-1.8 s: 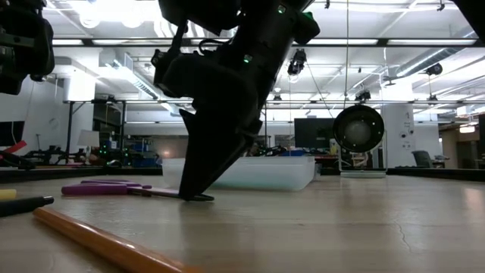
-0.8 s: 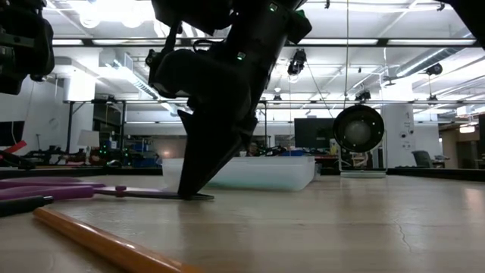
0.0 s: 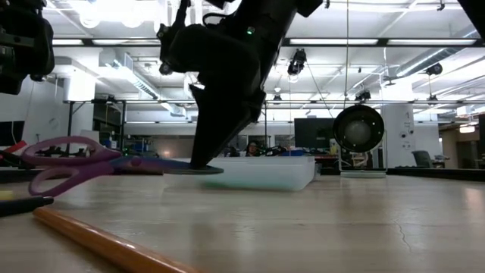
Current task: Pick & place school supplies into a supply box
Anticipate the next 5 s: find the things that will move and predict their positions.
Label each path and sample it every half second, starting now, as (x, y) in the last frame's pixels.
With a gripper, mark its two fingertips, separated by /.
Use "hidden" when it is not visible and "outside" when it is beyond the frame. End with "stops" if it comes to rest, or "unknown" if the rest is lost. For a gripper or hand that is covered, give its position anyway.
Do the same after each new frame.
purple scissors: (111, 166) (114, 167) (117, 168) (127, 196) (127, 196) (127, 196) (127, 196) (121, 197) (142, 172) (166, 150) (192, 139)
orange pencil: (125, 253) (125, 253) (125, 253) (127, 253) (127, 253) (127, 253) (127, 253) (138, 253) stops
black pen: (18, 206) (19, 206) (20, 206) (29, 209) (29, 209) (29, 209) (29, 209) (32, 211) stops
robot's right gripper: (196, 167)/(196, 167) (204, 131)/(204, 131) (214, 161)/(214, 161) (222, 190)/(222, 190) (185, 174)/(187, 173) (155, 175)/(163, 173) (144, 212)/(152, 206) (149, 212)/(153, 209) (159, 192)/(160, 191) (182, 142)/(184, 141) (203, 136)/(205, 135)

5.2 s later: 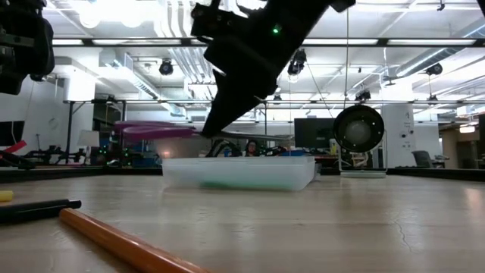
purple scissors: (197, 133) (220, 149) (226, 151) (233, 152) (240, 153) (247, 154) (249, 159) (251, 164) (244, 167) stops
robot's right gripper: (207, 134)/(208, 133) (232, 151)/(233, 150) (236, 155)/(238, 154) (248, 148)/(249, 146) (252, 152)/(253, 151) (253, 155)/(253, 153) (253, 157)/(253, 156) (256, 164)/(256, 161) (255, 162)/(255, 157) (247, 138)/(248, 136) (237, 104)/(240, 108)

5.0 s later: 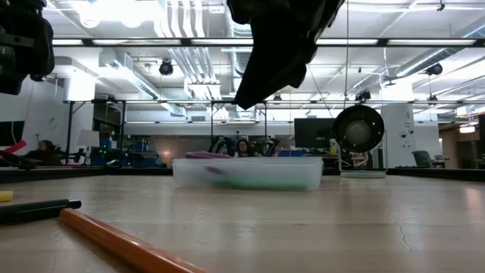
orange pencil: (139, 253) (139, 253) (139, 253) (139, 253) (139, 253) (139, 253) (153, 253) (166, 254) (193, 254) (221, 249) (207, 248)
robot's right gripper: (237, 104)/(240, 108) (250, 94)/(252, 101) (241, 114)/(245, 124) (191, 108)/(202, 121) (171, 113)/(191, 124) (186, 133)/(212, 146) (154, 203)/(203, 214) outside outside outside outside

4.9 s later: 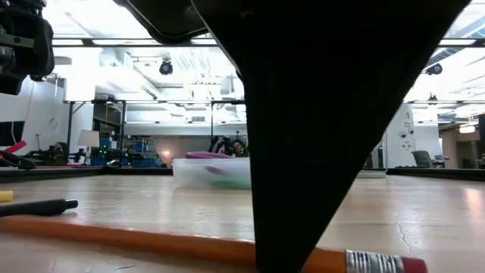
orange pencil: (208, 248) (206, 244) (230, 229) (246, 213) (232, 184) (232, 144) (236, 102) (233, 86) (261, 105) (259, 118) (258, 130)
black pen: (31, 210) (33, 210) (43, 209) (56, 208) stops
robot's right gripper: outside outside (310, 242)/(310, 242) (309, 216)/(309, 216) (285, 194)/(286, 193) (281, 158)/(281, 158) (272, 111)/(272, 111) (265, 95)/(265, 94) (290, 110)/(291, 110) (299, 133)/(299, 133) (285, 144)/(285, 144)

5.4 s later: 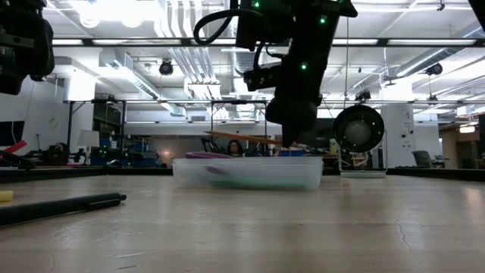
orange pencil: (257, 140) (257, 140) (256, 169) (256, 176) stops
robot's right gripper: (285, 146)/(285, 145) (285, 145)/(285, 145) (286, 149)/(286, 147) (284, 150)/(286, 145) (277, 140)/(278, 137) (273, 94)/(270, 96) (330, 15)/(324, 20) outside outside outside outside

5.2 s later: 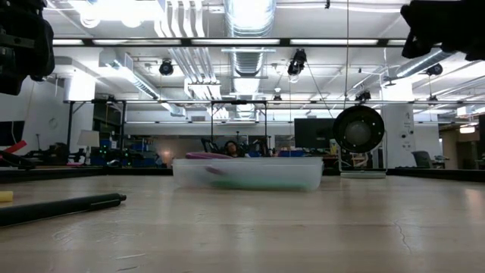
robot's left gripper: outside outside outside outside (3, 3)/outside outside (83, 43)/(61, 31) (129, 103)/(119, 95) (127, 116)/(127, 112) (123, 125)/(126, 123) (95, 136)/(100, 133)
robot's right gripper: (407, 4)/(400, 8) (404, 48)/(396, 50) (399, 60)/(392, 61) stops

